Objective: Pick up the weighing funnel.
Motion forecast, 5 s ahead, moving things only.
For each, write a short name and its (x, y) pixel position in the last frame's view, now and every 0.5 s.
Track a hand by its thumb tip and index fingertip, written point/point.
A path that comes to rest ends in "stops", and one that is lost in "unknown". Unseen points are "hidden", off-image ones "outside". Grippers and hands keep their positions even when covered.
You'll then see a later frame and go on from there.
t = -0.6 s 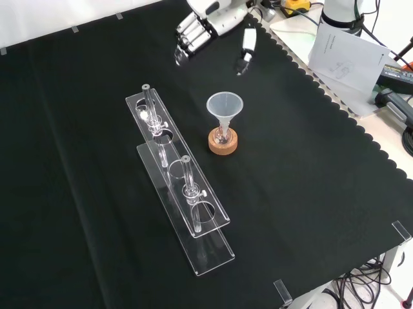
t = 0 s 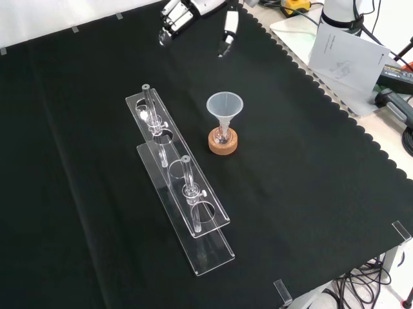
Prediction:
white five-fingered robot hand: (220, 56)/(162, 44) (207, 67)/(153, 59) (193, 77)/(143, 74) (180, 88)/(134, 88) (174, 96)/(130, 97) (167, 103)/(125, 105) (166, 106)/(124, 108) (164, 108)/(123, 111) (164, 110)/(124, 115) (163, 111)/(125, 115) (161, 111)/(129, 114)

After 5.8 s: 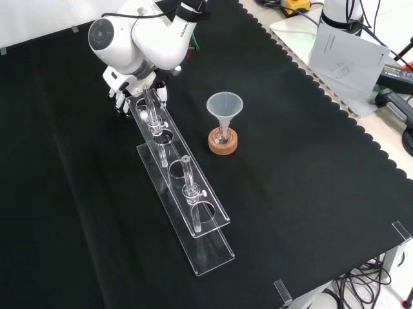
clear glass weighing funnel: (145, 119) (145, 119) (145, 119) (145, 117) (145, 115) (143, 110) (144, 102) (143, 92) (147, 82) (154, 68) (160, 57)
white five-fingered robot hand: (159, 113)/(130, 117) (158, 113)/(131, 117) (158, 113)/(132, 116) (158, 111)/(131, 114) (157, 110)/(131, 112) (155, 105)/(128, 106) (155, 98)/(129, 98) (154, 89)/(128, 88) (157, 82)/(132, 77) (164, 69)/(140, 62) (170, 59)/(146, 49)

